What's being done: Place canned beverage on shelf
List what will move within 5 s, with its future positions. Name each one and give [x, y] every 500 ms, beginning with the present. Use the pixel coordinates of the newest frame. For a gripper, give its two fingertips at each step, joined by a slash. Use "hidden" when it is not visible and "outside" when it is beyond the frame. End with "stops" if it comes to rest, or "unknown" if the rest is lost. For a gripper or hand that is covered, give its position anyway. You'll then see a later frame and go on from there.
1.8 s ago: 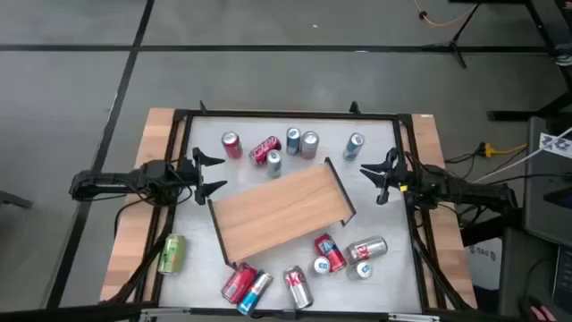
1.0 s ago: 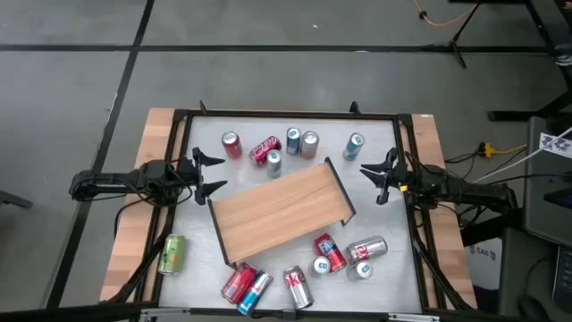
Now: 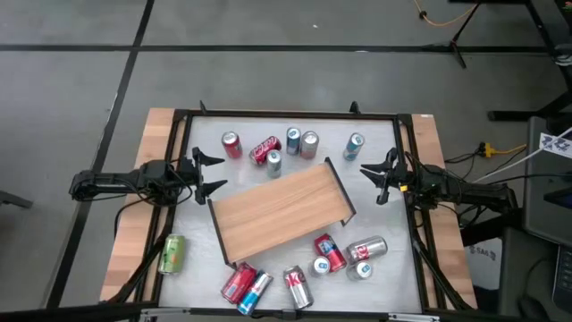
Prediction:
robot's left gripper: [226, 161]/[228, 181] [226, 161]/[228, 181] [226, 161]/[228, 181] [220, 154]/[222, 174] [207, 143]/[204, 162] [200, 116]/[204, 126] [216, 102]/[230, 110] [238, 104]/[253, 107] [251, 108]/[264, 104] [235, 90]/[250, 87] [209, 109]/[228, 108]

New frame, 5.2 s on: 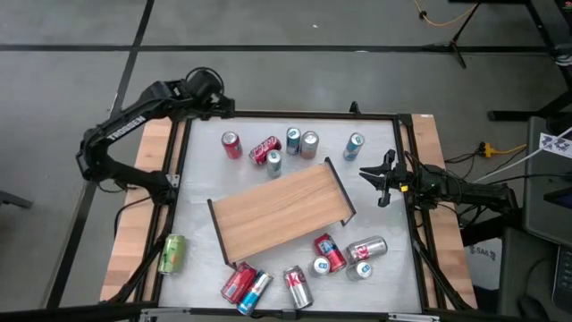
red soda can: [231, 145] [231, 145] [231, 145] [231, 145] [232, 145] [234, 146] [234, 145] [235, 144] [240, 136] [247, 169] [246, 197]
robot's left gripper: [210, 111]/[229, 111] [222, 122]/[241, 124] [222, 129]/[241, 132] [222, 138]/[240, 141] [225, 140]/[243, 143] [226, 140]/[244, 143] [228, 140]/[243, 143] [231, 136]/[245, 142] [234, 126]/[247, 135] [242, 152]/[253, 165] [240, 182]/[247, 199]

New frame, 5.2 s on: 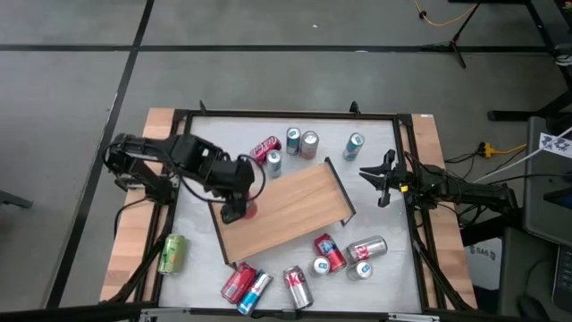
red soda can: [244, 207] [238, 204] [227, 205] [223, 204] stops
robot's left gripper: [239, 189]/[244, 207] [235, 188]/[236, 207] [225, 189]/[226, 209] [223, 191]/[223, 211] [223, 190]/[223, 212] [222, 189]/[222, 214] [222, 189]/[223, 215] [226, 188]/[227, 214] [236, 178]/[239, 204] [249, 158]/[256, 181] [251, 134]/[263, 154]
robot's right gripper: [359, 173]/[360, 170] [359, 173]/[360, 170] [359, 173]/[360, 170] [359, 173]/[360, 170] [359, 173]/[360, 170] [359, 173]/[360, 170] [359, 173]/[360, 170] [359, 173]/[360, 170] [359, 173]/[360, 170] [359, 173]/[360, 170] [369, 164]/[370, 161]

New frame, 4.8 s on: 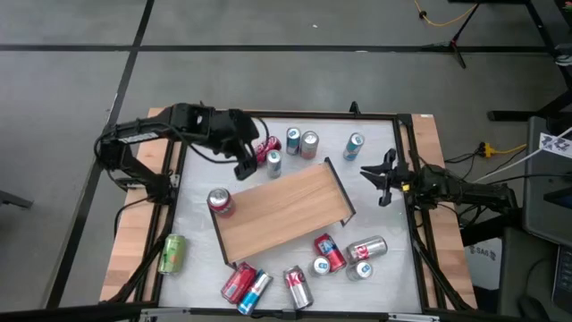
robot's left gripper: [252, 142]/[261, 164] [255, 124]/[268, 143] stops
robot's right gripper: [360, 171]/[361, 168] [400, 151]/[400, 148] [415, 142]/[415, 137] [415, 136]/[412, 123] [376, 134]/[384, 118] [331, 134]/[343, 113] [308, 137]/[313, 117] [307, 136]/[311, 117] [306, 146]/[308, 129] stops

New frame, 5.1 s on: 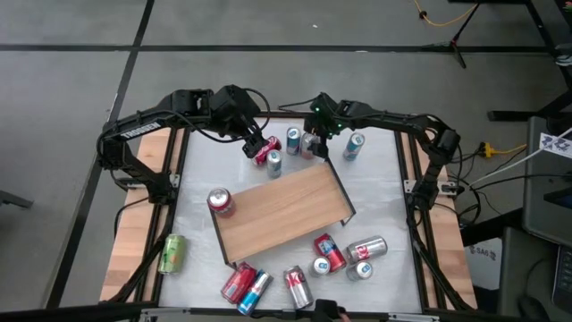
silver soda can: [308, 145] [308, 146] [311, 142] [313, 148] [313, 162] [313, 169] [315, 168] [317, 167] stops
robot's right gripper: [307, 150]/[309, 133] [306, 152]/[308, 136] [310, 149]/[312, 135] [312, 135]/[315, 119] [308, 157]/[311, 139] [316, 173]/[319, 153] [317, 173]/[320, 154] [315, 175]/[318, 156] stops

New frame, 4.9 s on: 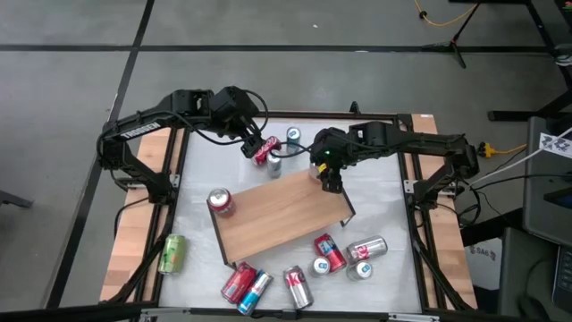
robot's left gripper: [253, 123]/[266, 142] [253, 123]/[266, 142] [253, 123]/[266, 142] [252, 123]/[265, 142] [212, 143]/[227, 157] [198, 185]/[214, 199] [185, 207]/[201, 223] [160, 227]/[181, 241] [169, 234]/[188, 247] [164, 238]/[184, 251] [166, 244]/[186, 256]
robot's right gripper: [318, 178]/[320, 159] [318, 178]/[320, 159] [318, 182]/[321, 157] [316, 179]/[318, 154] [311, 169]/[315, 142] [312, 176]/[314, 149] [313, 177]/[314, 150] [315, 191]/[313, 163] [317, 204]/[313, 175] stops

